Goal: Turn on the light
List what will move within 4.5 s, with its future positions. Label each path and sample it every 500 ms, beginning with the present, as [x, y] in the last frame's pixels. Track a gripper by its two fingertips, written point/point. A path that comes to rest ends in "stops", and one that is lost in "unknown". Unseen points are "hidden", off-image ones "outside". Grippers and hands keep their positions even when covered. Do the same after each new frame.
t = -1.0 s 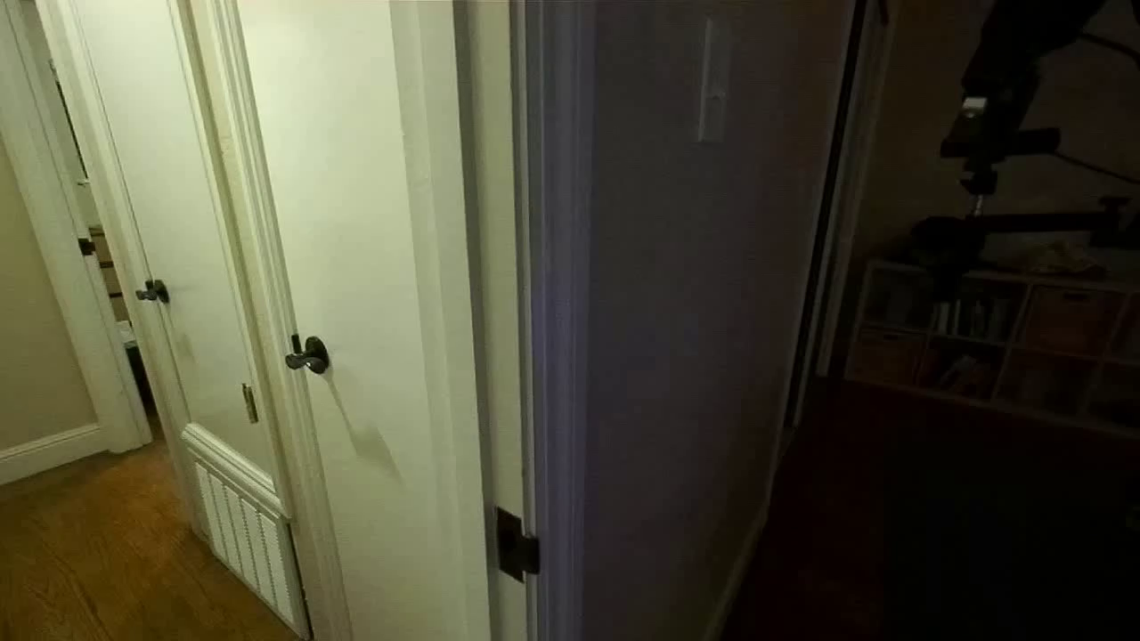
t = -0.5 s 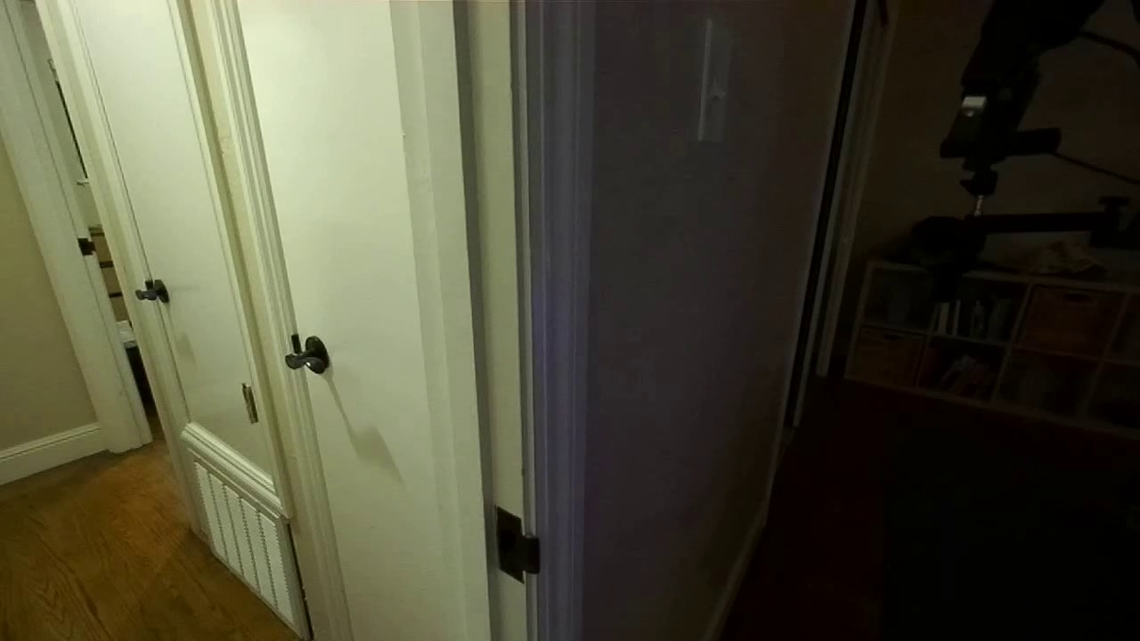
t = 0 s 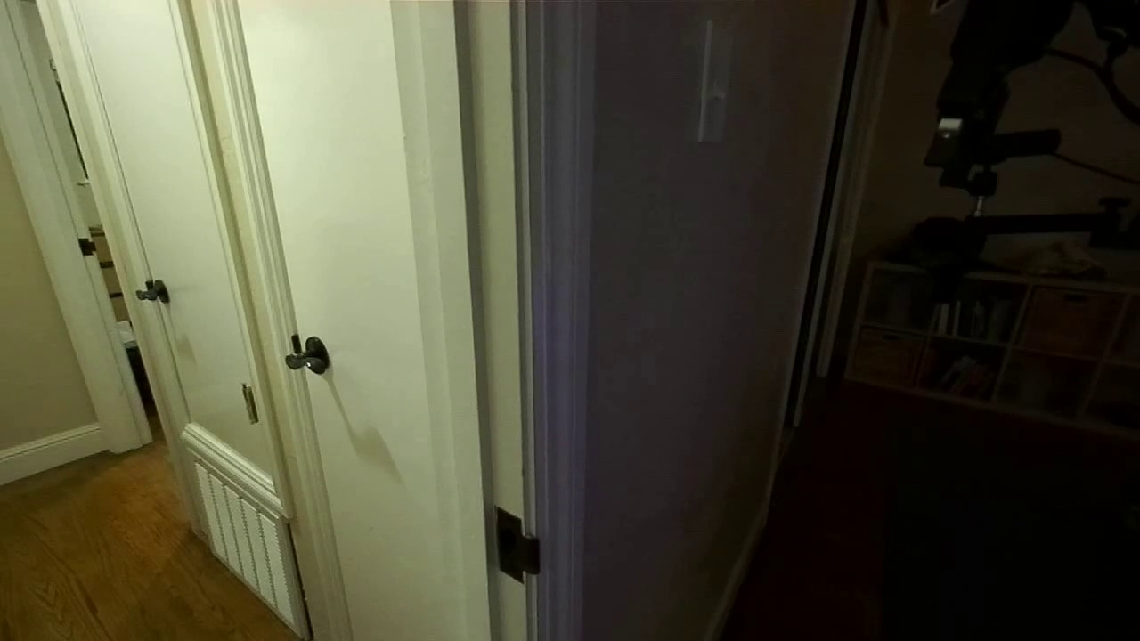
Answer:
gripper: [948, 187]/[934, 168] [879, 198]/[869, 185] [810, 150]/[794, 137] [770, 131]/[756, 122] [727, 129]/[723, 127] [720, 123]/[719, 122] [725, 99]/[724, 98] [737, 120]/[736, 119] [822, 197]/[822, 196] [911, 223]/[912, 222]

